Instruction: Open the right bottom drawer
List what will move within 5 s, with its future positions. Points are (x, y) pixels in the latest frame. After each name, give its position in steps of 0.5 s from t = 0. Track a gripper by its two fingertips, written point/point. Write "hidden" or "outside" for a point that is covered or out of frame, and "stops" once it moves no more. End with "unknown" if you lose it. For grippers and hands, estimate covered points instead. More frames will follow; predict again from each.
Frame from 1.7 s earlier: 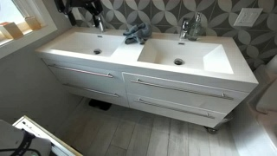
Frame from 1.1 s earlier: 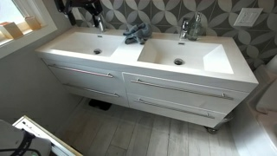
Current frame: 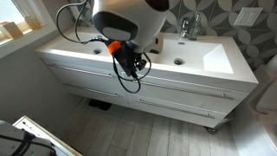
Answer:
gripper: (136, 68)/(126, 55) (149, 87)/(143, 73) (152, 94)/(147, 80) (153, 96)/(149, 82) (160, 108)/(159, 95) (165, 117)/(165, 104) (166, 119)/(167, 107) (163, 119)/(164, 107) (163, 116)/(164, 105) (164, 116)/(165, 105) (162, 111)/(163, 105)

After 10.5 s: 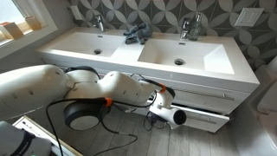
white drawer with metal bar handle: (174, 114) (174, 115) (173, 119) (172, 123) (171, 127) stops
gripper: (161, 113)/(161, 111) (161, 114)/(161, 112) (158, 132)/(159, 130) (154, 154)/(155, 151) outside/(154, 154) outside/(154, 154) outside outside outside outside/(165, 154) outside/(164, 145)

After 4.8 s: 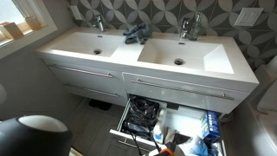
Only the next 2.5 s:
gripper: outside/(165, 151) outside/(170, 141) (180, 148)/(170, 129) (180, 148)/(170, 130) (182, 137)/(170, 120) (170, 119)/(160, 108)

